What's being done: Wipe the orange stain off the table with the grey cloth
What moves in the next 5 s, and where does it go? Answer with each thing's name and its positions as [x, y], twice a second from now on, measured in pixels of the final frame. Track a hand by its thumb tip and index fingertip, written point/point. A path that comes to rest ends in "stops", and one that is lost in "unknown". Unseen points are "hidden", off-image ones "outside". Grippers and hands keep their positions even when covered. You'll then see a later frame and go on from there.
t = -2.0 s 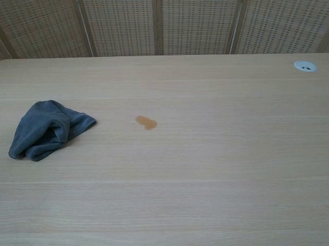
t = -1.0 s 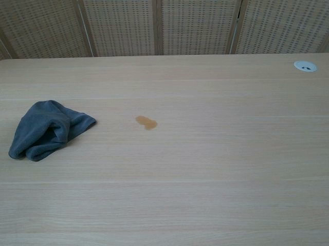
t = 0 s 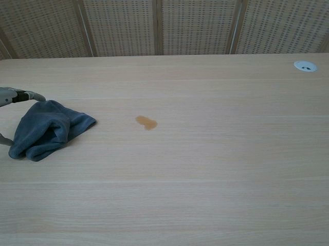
grey cloth: [48, 129] [53, 130] [44, 130] [66, 104] [99, 94] [137, 98] [152, 111] [130, 114] [105, 114] [123, 115] [145, 113]
five-fingered robot hand: [14, 144]/[45, 100] [28, 147]/[52, 114] [31, 135]/[37, 111] [42, 105]/[50, 80] [80, 93]/[87, 70] [123, 97]/[130, 77] [139, 113]/[147, 94] [112, 116]/[119, 98] [83, 117]/[90, 101] [111, 117]/[118, 101] [137, 114]/[144, 97]

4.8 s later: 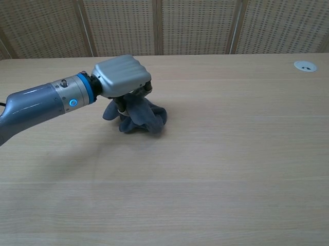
grey cloth: [138, 114] [154, 113] [154, 114] [125, 113] [77, 97] [49, 81] [96, 87] [142, 102] [145, 119] [121, 117] [79, 102]
five-fingered robot hand: [130, 115]/[137, 98] [147, 113]/[154, 95] [140, 114]/[146, 95] [103, 111]/[109, 94] [54, 91]/[59, 73] [30, 71]/[33, 50] [79, 76]/[83, 53] [128, 93]/[133, 72] [127, 114]/[130, 95] [96, 113]/[100, 95] [55, 94]/[60, 75]

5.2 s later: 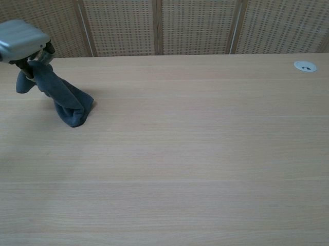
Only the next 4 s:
grey cloth: [58, 93] [112, 89] [152, 114] [132, 118] [82, 103] [40, 79] [37, 100] [35, 110] [35, 110]
five-fingered robot hand: [38, 81]/[42, 63] [93, 75]/[97, 53] [135, 101]/[140, 81] [107, 111]/[111, 92] [56, 95]/[60, 77] [16, 66]/[21, 46] [10, 77]/[26, 53] [0, 77]/[25, 45] outside

